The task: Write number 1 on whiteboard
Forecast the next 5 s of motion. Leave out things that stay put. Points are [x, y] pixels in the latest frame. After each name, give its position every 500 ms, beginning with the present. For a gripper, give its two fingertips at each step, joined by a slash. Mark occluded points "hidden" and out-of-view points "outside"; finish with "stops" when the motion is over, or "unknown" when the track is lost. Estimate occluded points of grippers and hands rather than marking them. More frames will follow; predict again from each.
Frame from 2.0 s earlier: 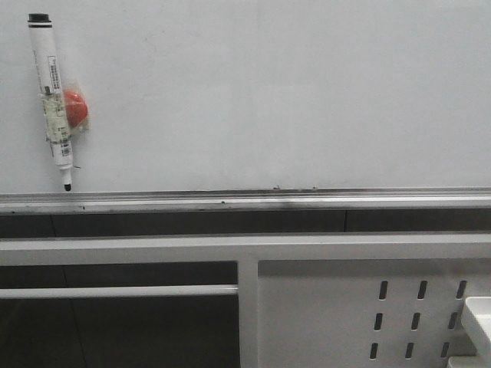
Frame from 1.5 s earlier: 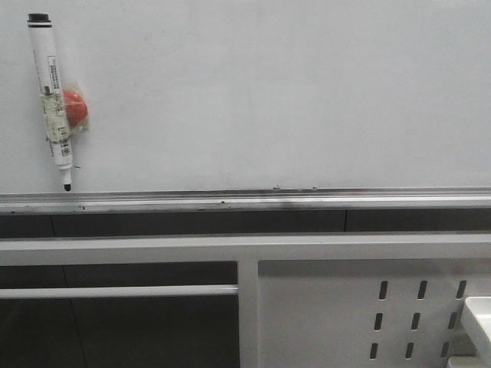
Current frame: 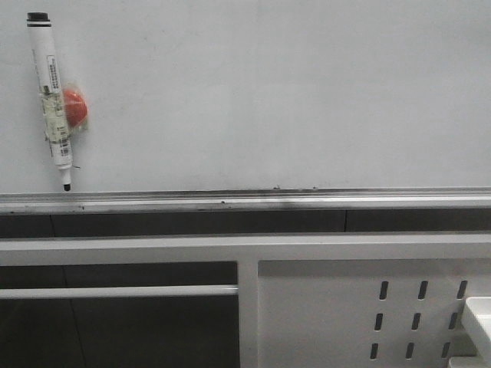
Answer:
white marker with taped red magnet: [55, 102] [55, 102] [55, 102] [55, 102] [66, 104] [93, 110] [120, 116] [175, 139] [227, 169] [243, 153] [247, 149]
left gripper: outside outside outside [26, 175]/[30, 151] [79, 197]/[68, 192] [112, 187]/[99, 181] [146, 177]/[130, 170] [186, 210]/[169, 187] [206, 232]/[189, 196] [225, 212]/[203, 173] [231, 210]/[213, 172]
right gripper: outside outside outside outside outside outside outside outside [211, 147]/[234, 132] [212, 161]/[231, 144] [235, 136]/[252, 117]

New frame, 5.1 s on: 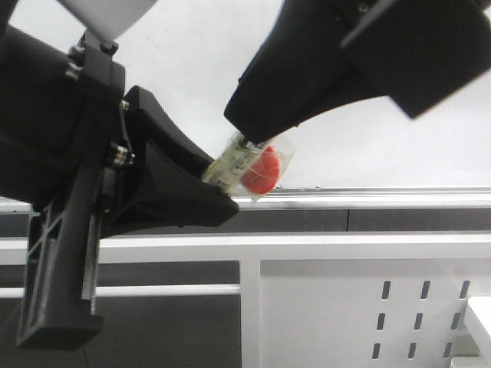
white marker with taped red magnet: [248, 149] [246, 149] [257, 21] [287, 10] [312, 12] [307, 69] [266, 134] [247, 115] [222, 95] [186, 81] [189, 81]
left gripper: [232, 211]/[215, 173] [215, 186]/[198, 117] [0, 46]/[18, 3] outside outside outside outside outside [148, 147]/[130, 94] [168, 158]/[153, 109] [171, 153]/[155, 114]
right gripper: [240, 129]/[257, 109] [239, 128]/[256, 108] outside outside outside [315, 50]/[318, 34] [269, 114]/[272, 96] [246, 81]/[259, 65] [216, 57]/[237, 47] [175, 42]/[199, 32] [177, 42]/[201, 32]

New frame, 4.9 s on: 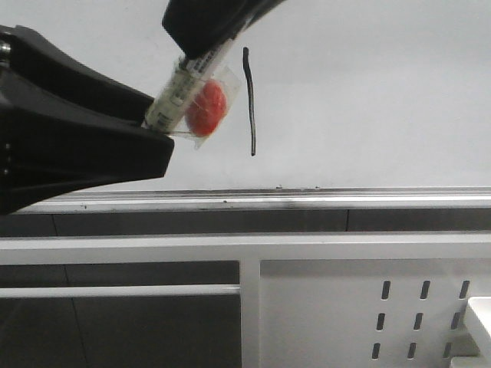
white marker with taped red magnet: [189, 82] [188, 77] [164, 68] [53, 66] [34, 124] [53, 115] [73, 96] [77, 99] stops
left gripper: [170, 157]/[153, 115] [175, 139]/[158, 111] [158, 131]/[140, 109] [67, 120]/[52, 112] [47, 171]/[33, 166] [68, 158]/[53, 154] [91, 137]/[76, 133] [101, 140]/[84, 136] [65, 140]/[56, 122] [0, 142]/[6, 100] outside
right gripper: [177, 42]/[201, 33] [173, 38]/[199, 28] [155, 31]/[193, 15] outside outside outside outside outside outside outside outside

